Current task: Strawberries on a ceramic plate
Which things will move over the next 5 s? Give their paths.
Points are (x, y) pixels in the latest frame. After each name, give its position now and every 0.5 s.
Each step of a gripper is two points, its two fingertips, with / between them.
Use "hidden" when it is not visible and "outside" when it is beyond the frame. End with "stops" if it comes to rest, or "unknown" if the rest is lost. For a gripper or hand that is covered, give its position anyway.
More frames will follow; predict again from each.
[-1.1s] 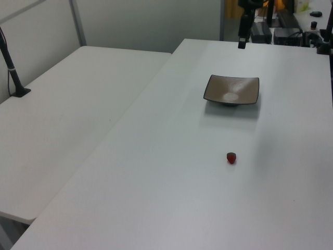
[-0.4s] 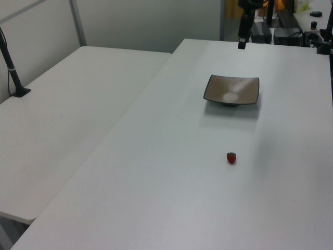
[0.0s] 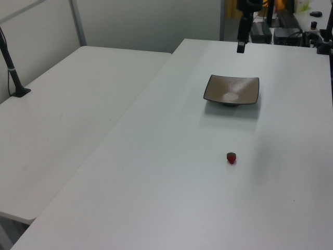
gripper: (244, 44)/(241, 52) (239, 62)/(239, 72) (229, 82)/(230, 94) (230, 101)/(232, 113) (235, 115)/(237, 129) (236, 129)/(238, 144) (235, 139)/(238, 154) (232, 145)/(236, 161) (230, 151)/(235, 166) (230, 154)/(234, 164) (230, 155)/(233, 162)

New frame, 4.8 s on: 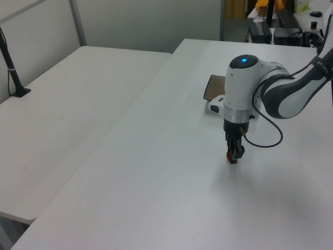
red strawberry: (231, 157) (231, 149) (232, 116) (233, 82) (235, 62) (241, 55) (238, 63) (233, 77) (229, 87) (228, 92) (228, 95)
gripper: (230, 155)/(233, 162) (230, 150)/(233, 157) (232, 115)/(234, 122) (233, 83)/(234, 88) (236, 63)/(236, 67) (243, 53)/(244, 57) (240, 64)/(240, 68) (234, 78)/(234, 82) (231, 88)/(231, 93) (230, 90)/(229, 97) (227, 79)/(226, 90)

